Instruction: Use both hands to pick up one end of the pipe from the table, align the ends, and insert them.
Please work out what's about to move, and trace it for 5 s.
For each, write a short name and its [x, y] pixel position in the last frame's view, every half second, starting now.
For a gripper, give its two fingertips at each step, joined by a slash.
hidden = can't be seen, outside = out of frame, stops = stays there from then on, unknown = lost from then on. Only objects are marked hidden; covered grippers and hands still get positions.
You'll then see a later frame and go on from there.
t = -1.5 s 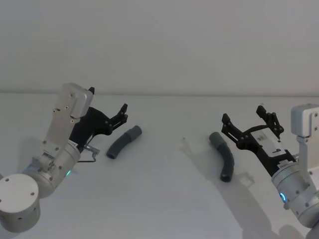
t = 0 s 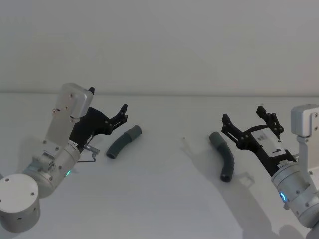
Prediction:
robot's left gripper: [93, 88]/[125, 105] [102, 90]/[132, 108] [115, 103]/[140, 123] [120, 114]/[142, 134] [121, 120]/[141, 139] [120, 123]/[140, 141] [120, 127]/[140, 144] [120, 130]/[139, 145] [124, 134]/[135, 143] [125, 135]/[133, 142] [125, 136]/[132, 142]
robot's right gripper: [225, 116]/[258, 108] [225, 116]/[258, 108] [225, 116]/[258, 108] [225, 116]/[258, 108] [225, 116]/[258, 108] [225, 116]/[258, 108] [225, 116]/[258, 108] [225, 116]/[258, 108] [225, 116]/[258, 108] [220, 116]/[252, 106] [208, 125]/[238, 112]

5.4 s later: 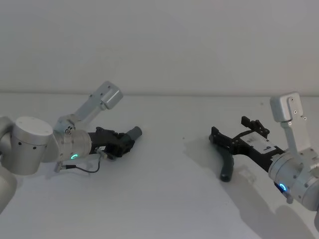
gray hose with open socket: [225, 155] [225, 155] [225, 155] [225, 155] [225, 155] [225, 155] [225, 155] [224, 155] [222, 157] [219, 158] [219, 157]
robot's right gripper: [213, 129]/[242, 119] [216, 137]/[244, 127] [216, 145]/[243, 135] [213, 147]/[240, 138] [210, 149]/[237, 141] [208, 152]/[235, 145] [206, 156]/[233, 148] [207, 157]/[230, 150] [213, 156]/[224, 152] stops

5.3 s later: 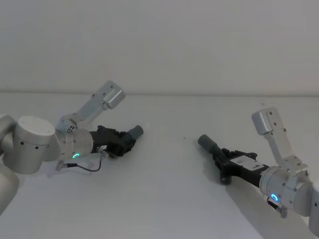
gray hose with white connector: [129, 138] [135, 121] [137, 104] [136, 99] [137, 102] [140, 107] [142, 113] [144, 118] [145, 120] [145, 123] [146, 125]
gray hose with open socket: [219, 156] [217, 137] [219, 124] [220, 126] [219, 133] [218, 138] [215, 142] [213, 142] [212, 140] [213, 138] [213, 137]
robot's left gripper: [126, 134]/[133, 141] [134, 117]/[141, 124] [137, 97]/[143, 106] [137, 92]/[142, 102] [138, 95]/[141, 107] [143, 101]/[144, 113] [146, 108]/[146, 120] [148, 112]/[147, 125] [150, 115]/[149, 128] [151, 118]/[150, 131] [151, 119]/[150, 132]
robot's right gripper: [215, 154]/[222, 152] [214, 135]/[221, 132] [215, 118]/[222, 114] [215, 124]/[221, 118] [215, 132]/[219, 125] [214, 138]/[217, 131] [210, 143]/[214, 135] [208, 142]/[212, 134] [208, 138]/[211, 131] stops

